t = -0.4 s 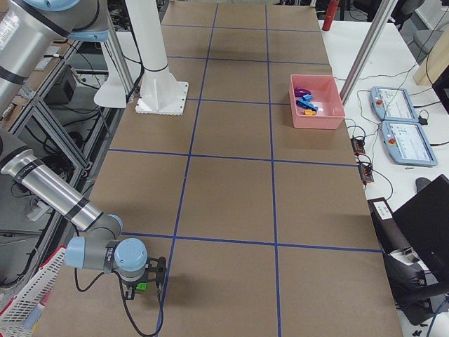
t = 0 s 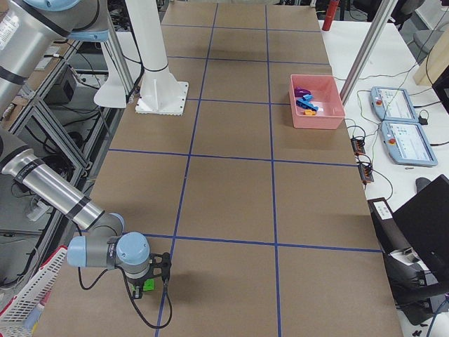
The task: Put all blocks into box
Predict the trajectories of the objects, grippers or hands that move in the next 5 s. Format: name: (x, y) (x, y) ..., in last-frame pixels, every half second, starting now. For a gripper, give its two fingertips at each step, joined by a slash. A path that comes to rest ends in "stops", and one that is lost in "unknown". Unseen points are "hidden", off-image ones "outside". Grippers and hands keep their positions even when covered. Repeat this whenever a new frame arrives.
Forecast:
green block: (145, 285) (186, 251) (228, 218) (262, 182) (287, 142) (312, 103) (322, 99) (324, 106) (323, 114) (323, 115) hidden
robot's right gripper: (142, 280)/(141, 289) (169, 260)/(170, 269) (215, 223)/(217, 231) (267, 169)/(269, 176) (294, 120)/(297, 126) (311, 96)/(314, 101) (321, 95)/(323, 99) (321, 105)/(322, 110) (325, 99)/(328, 111) (328, 88)/(332, 102) (313, 119)/(319, 135)

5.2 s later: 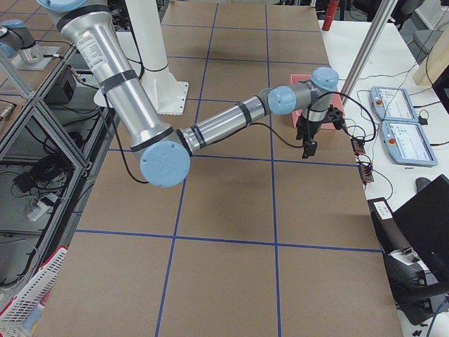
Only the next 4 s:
robot's right gripper: (298, 140)/(304, 157) (260, 180)/(264, 200) (230, 201)/(231, 224) (225, 204)/(225, 228) stops

